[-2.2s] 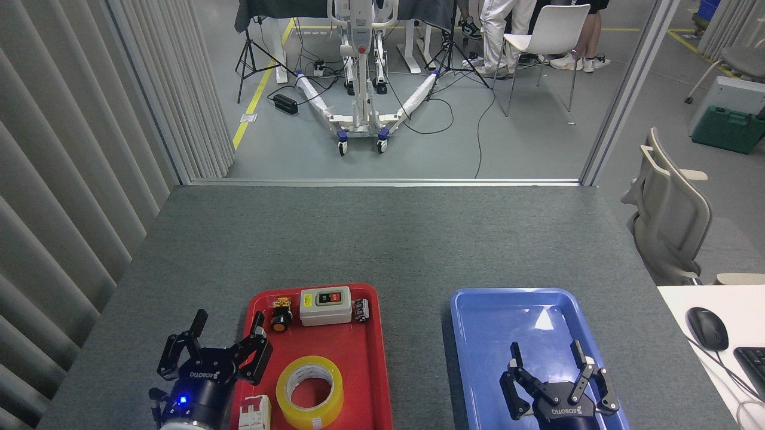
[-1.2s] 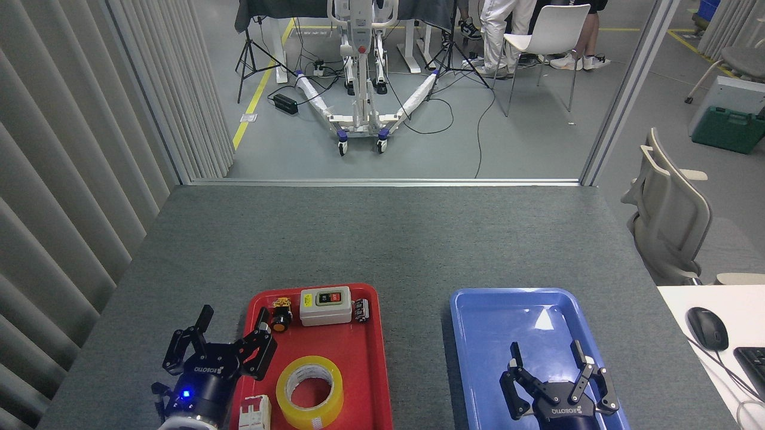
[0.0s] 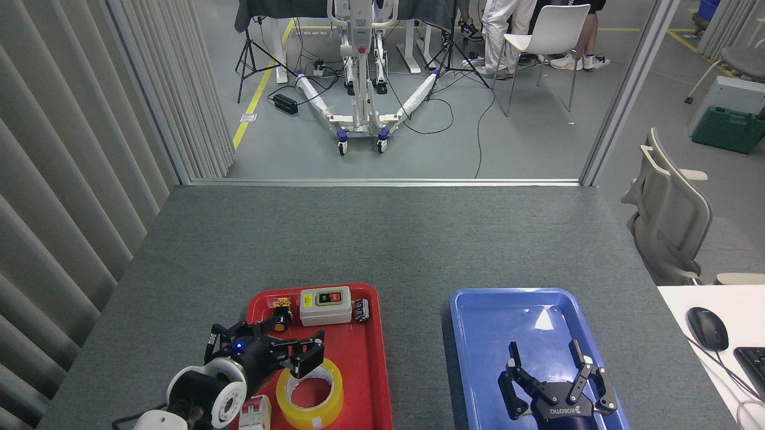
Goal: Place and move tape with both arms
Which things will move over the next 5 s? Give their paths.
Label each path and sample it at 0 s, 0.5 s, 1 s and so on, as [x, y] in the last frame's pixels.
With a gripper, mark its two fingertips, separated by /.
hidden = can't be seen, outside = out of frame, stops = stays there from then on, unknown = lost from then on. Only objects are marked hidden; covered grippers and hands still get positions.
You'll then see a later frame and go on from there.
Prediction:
yellow tape roll: [310, 392] [310, 392] [310, 392] [311, 392] [315, 392] [349, 389] [392, 382] [416, 372] [428, 369] [435, 383] [442, 392]
robot's left gripper: [276, 321]/[320, 333] [260, 354]/[303, 369] [277, 362]/[314, 377] [286, 371]/[305, 379] [295, 383]/[295, 383] [332, 368]/[332, 368] [390, 357]/[390, 357] [420, 358]/[420, 358] [428, 358]/[428, 358] [432, 370]/[432, 370] [439, 382]/[439, 382]
robot's right gripper: [570, 340]/[514, 342] [569, 340]/[513, 342] [563, 341]/[507, 343] [553, 342]/[497, 344] [550, 341]/[494, 345] [550, 340]/[495, 344] [550, 347]/[494, 352] [521, 367]/[473, 398] [529, 379]/[483, 416] [493, 393]/outside [463, 401]/outside

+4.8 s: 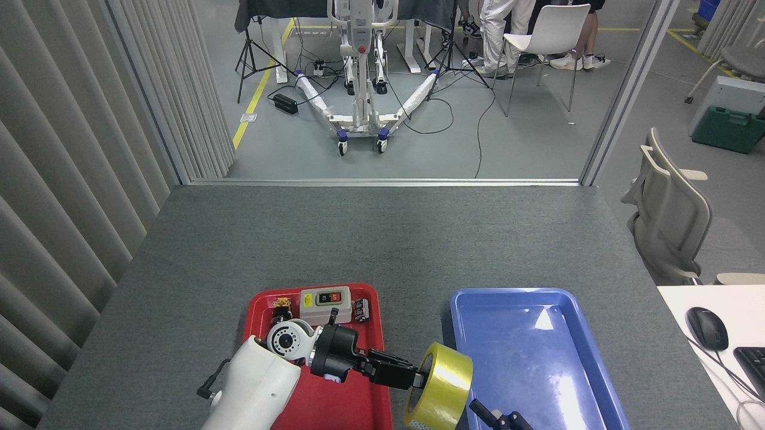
yellow tape roll: [439, 389] [449, 399] [462, 402] [478, 408] [528, 388] [560, 379] [551, 392] [550, 385] [540, 379] stops
robot's left gripper: [437, 379]/[437, 379] [447, 390]/[447, 390] [443, 393]/[451, 405] [388, 322]/[393, 317] [314, 308]/[344, 307] [248, 308]/[293, 313] [243, 318]/[297, 323] [254, 326]/[307, 334] [263, 325]/[316, 335] stops
robot's right gripper: [470, 400]/outside [434, 413]/[426, 423] [433, 418]/[433, 418] [443, 417]/[442, 417] [488, 389]/[488, 389] [528, 385]/[528, 385] [520, 387]/[520, 387] [554, 374]/[514, 371] [569, 345]/[521, 342] [594, 338]/[539, 334] [598, 334]/[541, 331]

